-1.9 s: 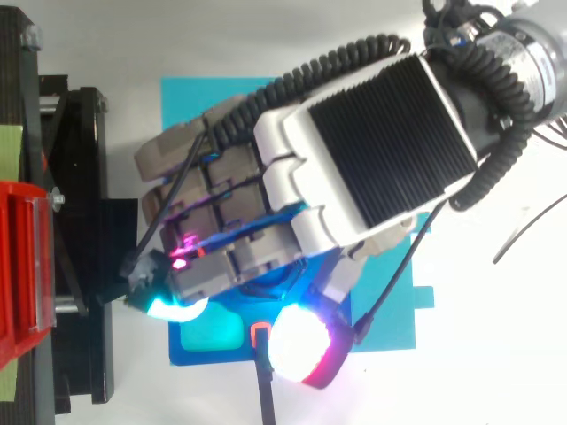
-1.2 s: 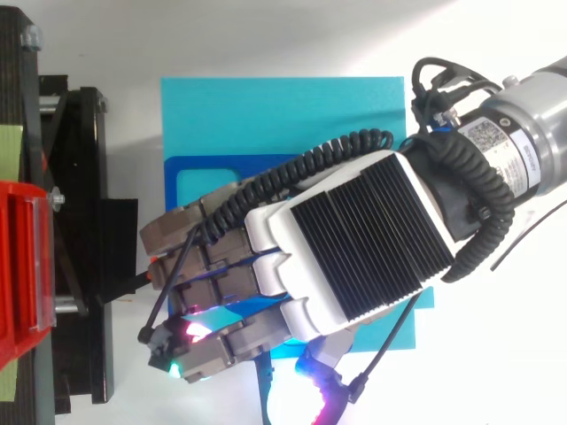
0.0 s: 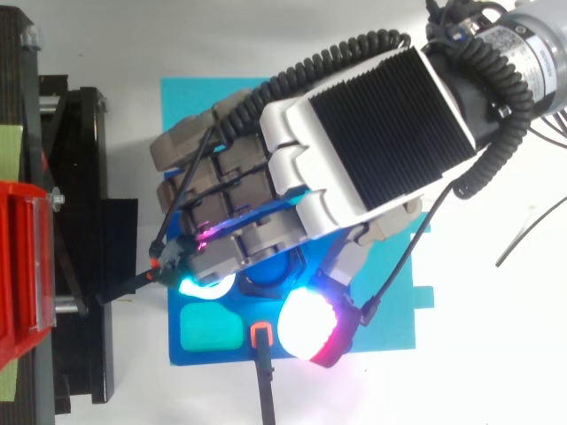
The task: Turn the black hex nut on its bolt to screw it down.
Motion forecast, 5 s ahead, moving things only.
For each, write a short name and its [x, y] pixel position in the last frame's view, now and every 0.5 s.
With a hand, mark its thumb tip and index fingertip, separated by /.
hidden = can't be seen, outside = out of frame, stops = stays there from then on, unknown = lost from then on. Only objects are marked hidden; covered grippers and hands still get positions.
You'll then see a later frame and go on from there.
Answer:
five-fingered robot hand: [306, 324]/[208, 283] [321, 292]/[225, 253] [314, 328]/[213, 292] [308, 343]/[212, 306] [306, 344]/[211, 306] [313, 305]/[216, 267] [332, 261]/[233, 221] [330, 273]/[223, 233] [319, 321]/[208, 283] [300, 380]/[192, 342] [301, 377]/[195, 338]

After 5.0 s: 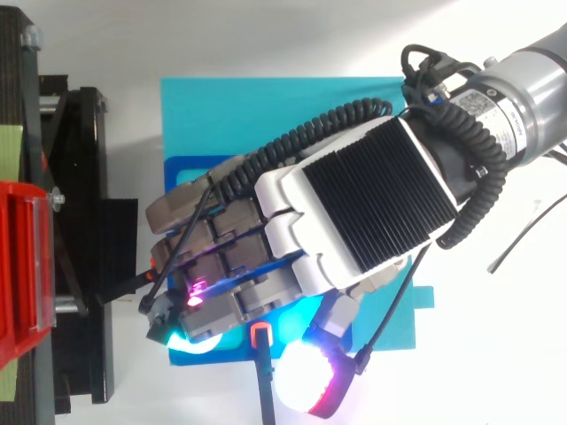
five-fingered robot hand: [301, 377]/[195, 338] [306, 353]/[202, 314] [311, 329]/[210, 290] [319, 297]/[217, 260] [326, 268]/[228, 230] [329, 267]/[230, 230] [322, 301]/[221, 266] [306, 358]/[205, 325] [296, 371]/[200, 339] [291, 369]/[200, 336] [295, 346]/[205, 312]

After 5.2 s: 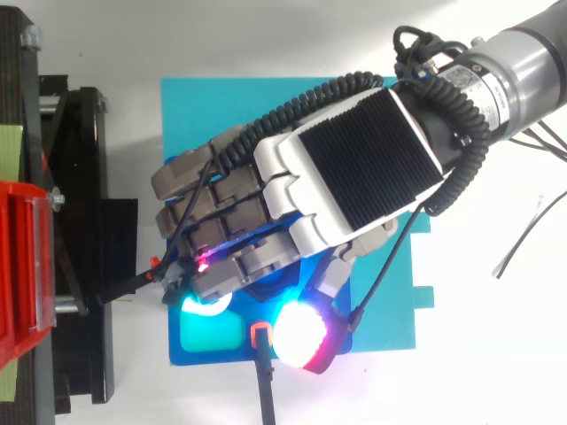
five-fingered robot hand: [298, 335]/[208, 300] [306, 312]/[211, 276] [312, 294]/[213, 257] [315, 293]/[214, 257] [317, 293]/[215, 257] [315, 302]/[212, 266] [297, 351]/[194, 313] [292, 359]/[191, 321] [296, 341]/[199, 303] [299, 322]/[206, 285] [315, 280]/[220, 244]

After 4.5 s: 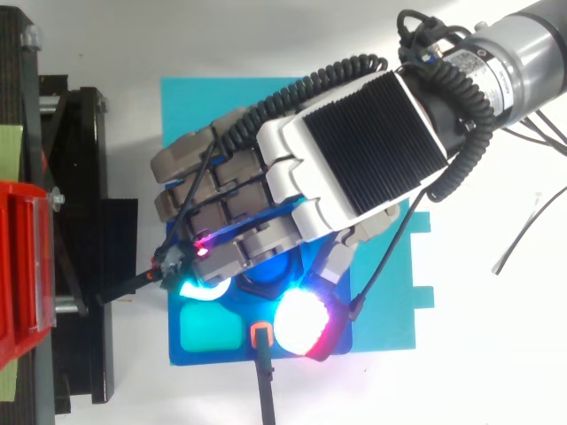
five-fingered robot hand: [299, 322]/[206, 285] [315, 280]/[220, 244] [327, 250]/[230, 216] [329, 270]/[225, 237] [309, 333]/[200, 299] [299, 356]/[198, 325] [293, 336]/[201, 317] [294, 317]/[202, 294] [301, 310]/[203, 279] [310, 309]/[203, 271] [318, 330]/[201, 284]

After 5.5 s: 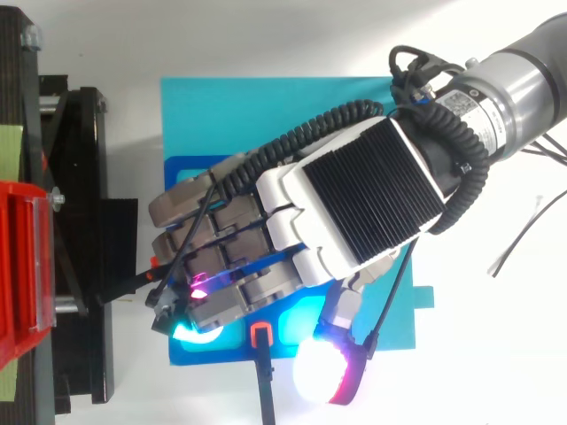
five-fingered robot hand: [319, 370]/[198, 328] [317, 344]/[204, 308] [314, 318]/[209, 289] [319, 309]/[210, 277] [325, 298]/[213, 264] [333, 280]/[218, 244] [341, 249]/[226, 211] [340, 265]/[221, 229] [328, 321]/[204, 288] [315, 343]/[196, 311] [307, 332]/[197, 306]

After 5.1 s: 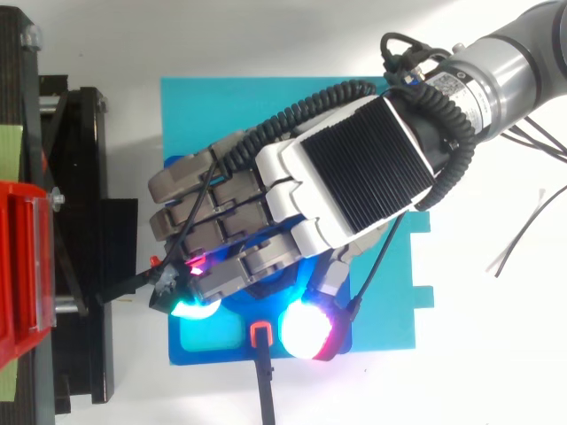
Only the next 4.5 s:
five-fingered robot hand: [305, 329]/[198, 305] [306, 316]/[198, 290] [319, 302]/[204, 270] [321, 300]/[201, 269] [321, 301]/[196, 273] [321, 303]/[191, 276] [313, 309]/[194, 291] [303, 316]/[200, 308] [305, 303]/[209, 288] [307, 295]/[211, 277]

